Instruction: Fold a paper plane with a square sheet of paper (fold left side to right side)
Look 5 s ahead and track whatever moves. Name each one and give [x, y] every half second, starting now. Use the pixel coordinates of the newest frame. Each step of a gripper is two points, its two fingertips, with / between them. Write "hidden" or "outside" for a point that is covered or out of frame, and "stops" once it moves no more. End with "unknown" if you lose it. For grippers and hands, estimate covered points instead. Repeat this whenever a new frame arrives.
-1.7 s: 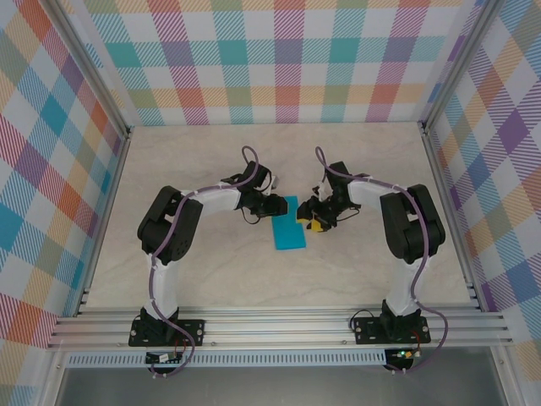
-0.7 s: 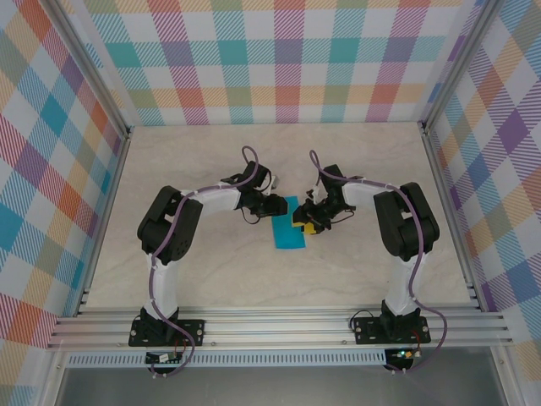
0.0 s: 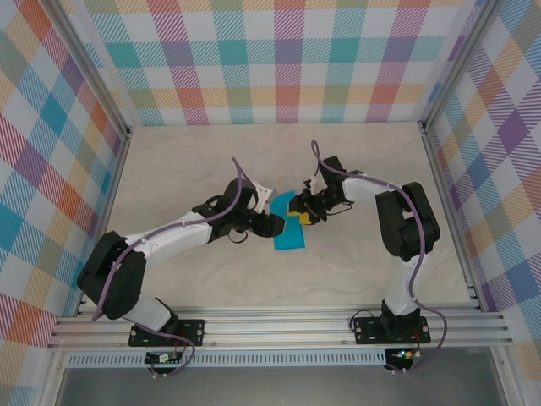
robot's left gripper: [270, 220]/[283, 225] [287, 236]/[303, 248] [286, 232]/[300, 244] [294, 239]/[301, 247] [297, 239]/[297, 240] [294, 239]/[294, 239] [290, 234]/[290, 234] [277, 227]/[277, 227] stops
robot's right gripper: [287, 215]/[294, 221] [286, 212]/[293, 218] [286, 212]/[293, 218] [286, 213]/[293, 218] [286, 212]/[293, 218] [286, 207]/[296, 215] [303, 190]/[311, 197] [305, 220]/[306, 221] [299, 236]/[300, 236] stops

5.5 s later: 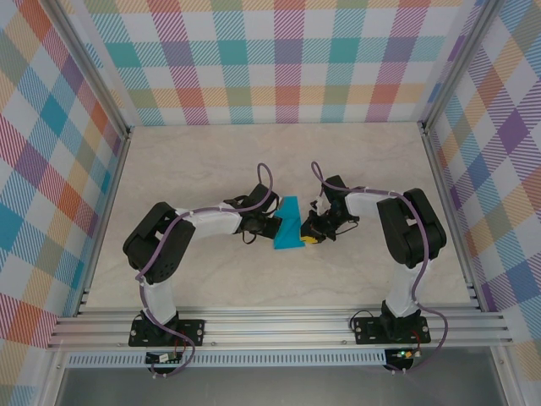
robot's right gripper: [300, 240]/[301, 241] [300, 240]/[301, 241] [300, 240]/[301, 241] [300, 240]/[301, 241] [300, 240]/[301, 241] [300, 239]/[301, 240] [288, 218]/[289, 219] [282, 221]/[284, 222] [286, 225]/[287, 226] [288, 228]/[289, 228] [289, 228]/[290, 229]

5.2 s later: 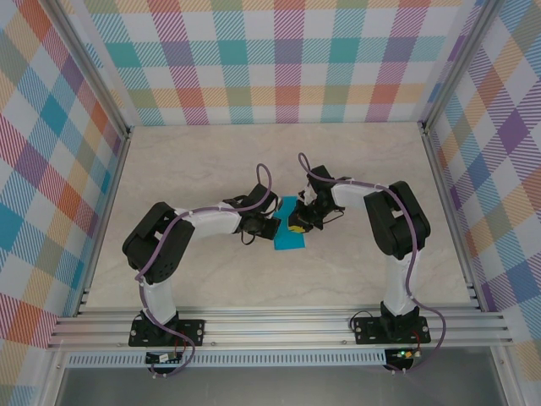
robot's left gripper: [273, 230]/[273, 230] [270, 220]/[278, 223] [284, 235]/[291, 237] [283, 241]/[290, 243] [281, 243]/[287, 244] [278, 249]/[282, 250] [272, 257]/[275, 258] [282, 247]/[286, 248] [280, 251]/[282, 251] stops
robot's right gripper: [289, 229]/[290, 230] [289, 230]/[290, 231] [289, 230]/[290, 231] [289, 230]/[290, 231] [289, 230]/[290, 231] [288, 230]/[290, 231] [288, 231]/[290, 231] [288, 231]/[290, 231] [289, 231]/[290, 231] [282, 234]/[282, 234] [281, 241]/[281, 241]

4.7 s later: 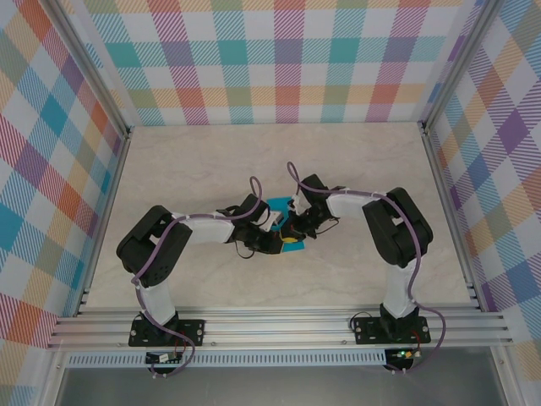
blue folded paper: [285, 225] [285, 225] [286, 225] [285, 226] [284, 227] [283, 227] [282, 228] [282, 226] [282, 223] [278, 196] [273, 164]
robot's left gripper: [280, 251]/[281, 251] [280, 251]/[281, 251] [281, 251]/[281, 251] [281, 251]/[281, 251] [276, 253]/[280, 254] [258, 237]/[273, 238] [265, 232]/[271, 231] [268, 228]/[269, 228] [256, 221]/[271, 219] [242, 180]/[263, 181] [265, 174]/[271, 175]
robot's right gripper: [281, 240]/[281, 240] [282, 240]/[282, 240] [289, 233]/[289, 233] [296, 225]/[296, 225] [301, 221]/[301, 221] [306, 208]/[315, 212] [295, 215]/[304, 221] [286, 222]/[294, 227] [284, 223]/[284, 223] [293, 165]/[293, 165] [281, 165]/[281, 165]

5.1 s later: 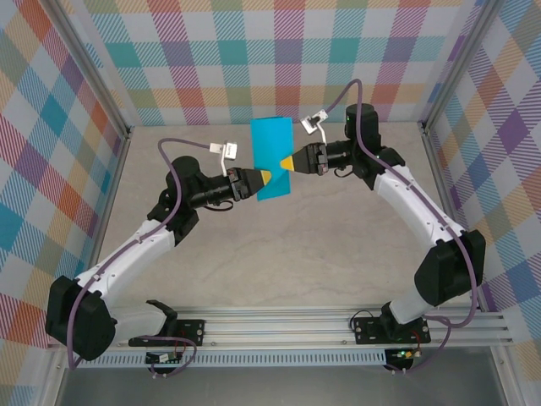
blue folded paper: [272, 157] [265, 168] [258, 185] [258, 208] [266, 217] stops
robot's left gripper: [266, 174]/[270, 174] [266, 175]/[266, 175] [251, 200]/[251, 200] [247, 222]/[248, 222] [267, 222]/[279, 225] [252, 209]/[273, 204] [247, 214]/[264, 205] [248, 213]/[264, 204] [252, 217]/[263, 210] [255, 216]/[260, 213] [257, 216]/[257, 216]
robot's right gripper: [281, 165]/[281, 165] [282, 164]/[283, 163] [309, 170]/[330, 169] [336, 182]/[365, 186] [338, 196]/[367, 201] [298, 208]/[315, 214] [274, 198]/[289, 205] [270, 195]/[286, 201] [271, 197]/[286, 202] [271, 197]/[286, 202] [273, 197]/[290, 200]

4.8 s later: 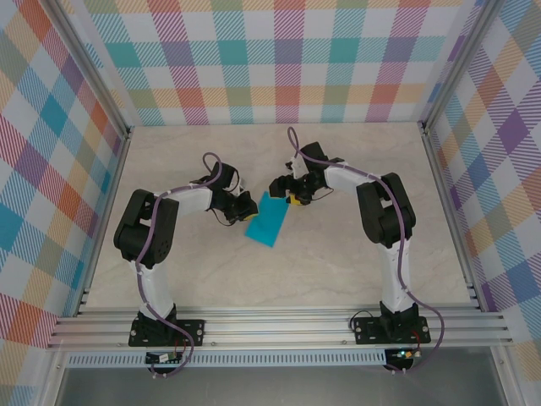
blue folded paper: [267, 219] [265, 222] [265, 222] [266, 222] [268, 223] [270, 224] [271, 225] [273, 225] stops
robot's left gripper: [257, 215]/[258, 214] [254, 222]/[256, 221] [254, 221]/[256, 220] [255, 221]/[256, 221] [257, 219]/[257, 219] [258, 221]/[258, 221] [259, 221]/[259, 221] [259, 221]/[259, 221] [247, 224]/[256, 220] [268, 203]/[274, 200] [278, 212]/[283, 210]
robot's right gripper: [270, 197]/[286, 201] [275, 203]/[290, 205] [256, 230]/[270, 232] [257, 232]/[272, 234] [259, 238]/[274, 230] [249, 255]/[263, 238] [251, 244]/[260, 233] [257, 238]/[259, 236] [269, 243]/[269, 243] stops

